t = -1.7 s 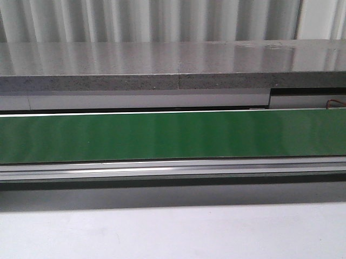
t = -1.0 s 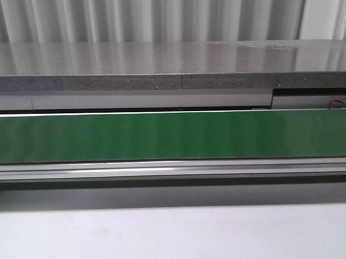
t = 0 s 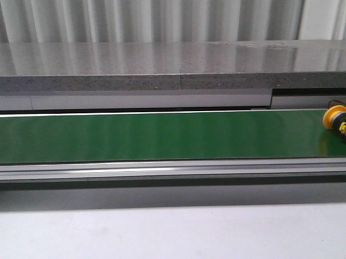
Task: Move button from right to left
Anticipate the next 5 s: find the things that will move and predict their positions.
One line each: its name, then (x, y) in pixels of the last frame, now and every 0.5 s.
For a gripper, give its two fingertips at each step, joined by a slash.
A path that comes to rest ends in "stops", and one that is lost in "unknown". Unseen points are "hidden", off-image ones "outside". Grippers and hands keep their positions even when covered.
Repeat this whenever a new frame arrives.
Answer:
yellow push button with black and blue body: (345, 130) (328, 130) (311, 131) (292, 131) (269, 132) (248, 132) (226, 133) (205, 133) (184, 134) (161, 134) (142, 135)
robot's left gripper: outside outside outside outside outside outside outside outside outside (69, 94)/(119, 87) (117, 128)/(166, 127)

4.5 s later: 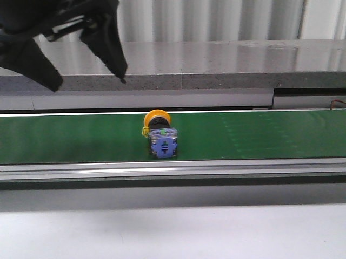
yellow push button with black and blue body: (161, 134) (142, 135) (123, 135) hidden hidden hidden hidden hidden hidden hidden hidden
robot's left gripper: (70, 95)/(120, 88) (117, 128)/(166, 127) (107, 155)/(147, 159) (85, 110)/(109, 113) outside outside outside outside outside outside outside

